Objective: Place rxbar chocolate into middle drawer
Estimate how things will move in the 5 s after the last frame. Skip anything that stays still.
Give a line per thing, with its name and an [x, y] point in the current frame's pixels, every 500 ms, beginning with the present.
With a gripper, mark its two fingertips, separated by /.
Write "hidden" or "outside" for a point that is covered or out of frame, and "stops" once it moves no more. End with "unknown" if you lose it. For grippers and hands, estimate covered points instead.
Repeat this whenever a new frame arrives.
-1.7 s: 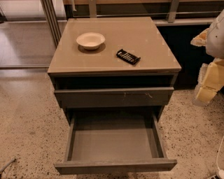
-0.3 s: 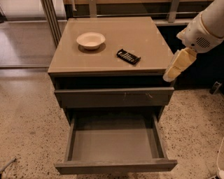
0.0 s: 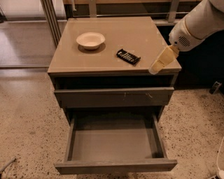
robot gripper with yellow fingers: [152, 72]/[171, 38] [151, 71]/[171, 38] [146, 68]/[166, 40] [138, 63]/[159, 43] [131, 58]/[153, 47] [125, 57]/[147, 48] [120, 56]/[141, 50] [117, 56]/[138, 54] [116, 57]/[136, 54] [115, 60]/[134, 55] [114, 63]/[133, 56]

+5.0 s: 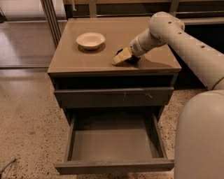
black rxbar chocolate bar: [128, 57] [128, 57] [130, 56] [132, 56] [132, 56] [131, 56] [127, 57] [124, 60] [124, 62] [123, 66] [122, 74]
robot gripper with yellow fingers: [114, 63]/[133, 56] [116, 61]/[131, 55] [119, 59]/[129, 54] [123, 56]/[127, 53] [124, 55]/[126, 52] [122, 55]/[124, 53] [118, 57]/[119, 53] [115, 60]/[115, 55] [114, 63]/[114, 58] [114, 67]/[113, 61] [113, 77]/[112, 68]

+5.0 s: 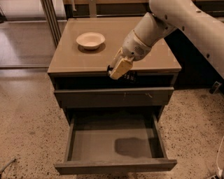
black rxbar chocolate bar: [122, 74] [121, 86] [120, 97] [121, 99] [124, 108] [127, 118] [129, 123] [129, 127] [127, 132] [126, 135] [126, 137]
robot gripper with yellow fingers: [113, 77]/[112, 68] [113, 89]/[111, 79] [112, 100]/[110, 90] [113, 104]/[111, 93] [117, 113]/[114, 102] [121, 122]/[118, 112] [122, 126]/[120, 116] [122, 130]/[120, 120] [121, 134]/[120, 125] [121, 138]/[119, 128] [120, 140]/[119, 130]

